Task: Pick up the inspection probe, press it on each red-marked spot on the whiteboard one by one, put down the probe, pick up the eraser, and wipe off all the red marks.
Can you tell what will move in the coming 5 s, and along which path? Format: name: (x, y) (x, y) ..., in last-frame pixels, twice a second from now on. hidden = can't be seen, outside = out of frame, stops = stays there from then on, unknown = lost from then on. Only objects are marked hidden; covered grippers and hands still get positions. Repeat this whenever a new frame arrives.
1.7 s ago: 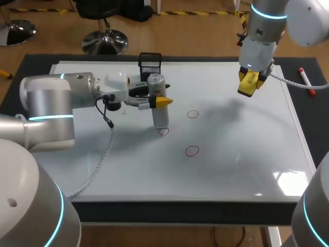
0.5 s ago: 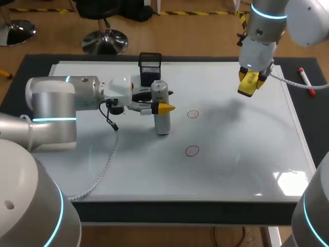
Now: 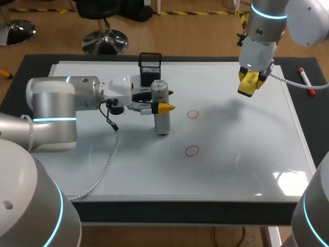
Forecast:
gray cylindrical inspection probe: (161, 107) (161, 107) (155, 98) (143, 85) (126, 76) (111, 73) stops
yellow whiteboard eraser: (250, 82) (250, 82) (250, 82) (250, 82) (250, 82) (250, 82) (239, 82) (228, 82) (212, 84) (188, 92) (167, 102)
robot's left gripper: (169, 99) (169, 99) (168, 95) (152, 76) (133, 66) (117, 62) stops
robot's right gripper: (251, 83) (251, 83) (251, 83) (251, 83) (251, 83) (251, 83) (251, 83) (241, 82) (210, 83) (183, 92) (167, 103)

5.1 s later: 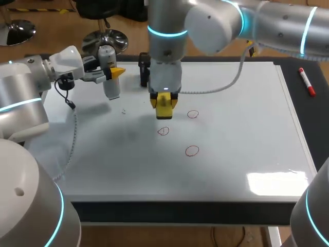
yellow whiteboard eraser: (164, 104) (159, 115) (157, 123) (157, 127) (158, 129) (161, 129) (163, 129) (169, 126) (174, 122) (181, 116) (203, 104)
robot's right gripper: (164, 106) (159, 116) (157, 125) (158, 129) (157, 131) (157, 131) (165, 131) (173, 131) (175, 130) (182, 117) (204, 103)

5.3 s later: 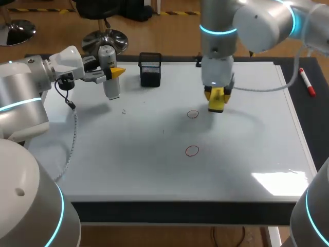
gray cylindrical inspection probe: (109, 73) (109, 73) (109, 73) (109, 73) (109, 73) (109, 73) (112, 72) (120, 70) (143, 71) (166, 77) (182, 81)
yellow whiteboard eraser: (217, 98) (239, 97) (250, 94) (260, 90) (258, 84) (255, 78) (254, 75) stops
robot's left gripper: (116, 62) (116, 62) (116, 62) (116, 62) (116, 62) (116, 62) (116, 62) (127, 60) (150, 61) (175, 68) (191, 73)
robot's right gripper: (219, 99) (241, 98) (254, 98) (262, 92) (258, 78) (255, 76) stops

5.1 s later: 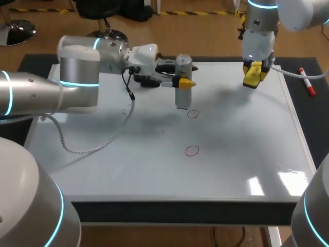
gray cylindrical inspection probe: (184, 82) (189, 88) (191, 90) (194, 92) (195, 93) (195, 93) (195, 91) (195, 88) (191, 84) (171, 74) (145, 70)
robot's left gripper: (193, 74) (198, 81) (203, 83) (204, 86) (205, 87) (204, 87) (204, 87) (205, 86) (202, 76) (182, 66) (153, 62)

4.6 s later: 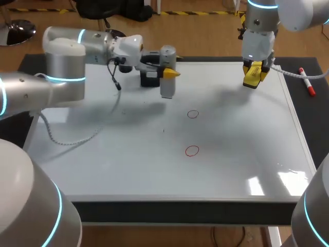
gray cylindrical inspection probe: (168, 72) (139, 69) (122, 68) (115, 68) stops
yellow whiteboard eraser: (254, 75) (254, 75) (254, 75) (254, 75) (242, 77) (230, 80) (215, 88) (197, 100) (189, 107) (186, 112) (187, 114)
robot's left gripper: (177, 64) (148, 61) (130, 59) (122, 58) stops
robot's right gripper: (255, 76) (255, 76) (255, 76) (255, 76) (255, 76) (235, 79) (215, 90) (196, 101) (188, 109) (186, 114) (187, 116)

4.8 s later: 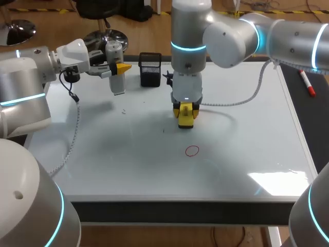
yellow whiteboard eraser: (186, 114) (189, 114) (191, 115) (196, 115) (201, 116) (206, 115) (210, 108) (222, 89) (237, 74) (248, 71) (253, 70)
robot's right gripper: (187, 115) (187, 117) (191, 116) (196, 118) (203, 118) (206, 118) (211, 110) (223, 90) (239, 72) (251, 73) (255, 71)

